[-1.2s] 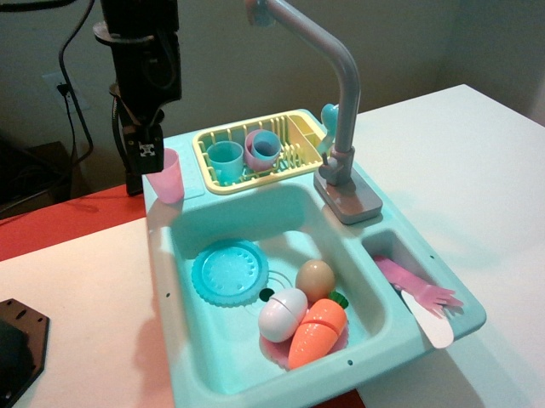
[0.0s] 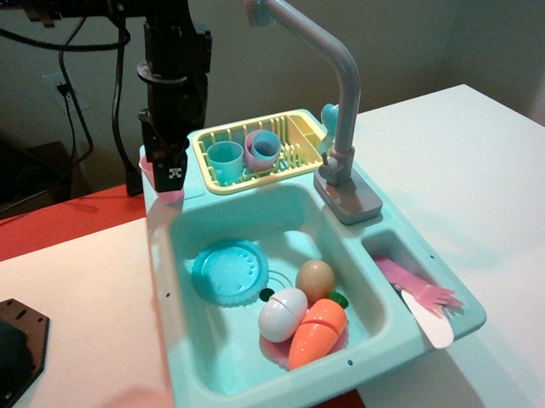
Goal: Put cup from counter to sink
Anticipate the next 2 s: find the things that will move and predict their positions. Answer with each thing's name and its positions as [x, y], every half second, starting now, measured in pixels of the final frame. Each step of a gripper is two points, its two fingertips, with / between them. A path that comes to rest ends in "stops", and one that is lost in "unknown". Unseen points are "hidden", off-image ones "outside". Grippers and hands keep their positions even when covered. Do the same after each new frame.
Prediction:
pink cup: [163, 176] [170, 180] [178, 184] [200, 204] [230, 233]
black robot gripper: [170, 190]/[162, 170] [178, 191]/[170, 172] [185, 191]/[178, 174] [211, 215]/[199, 200] [250, 256]/[228, 241]

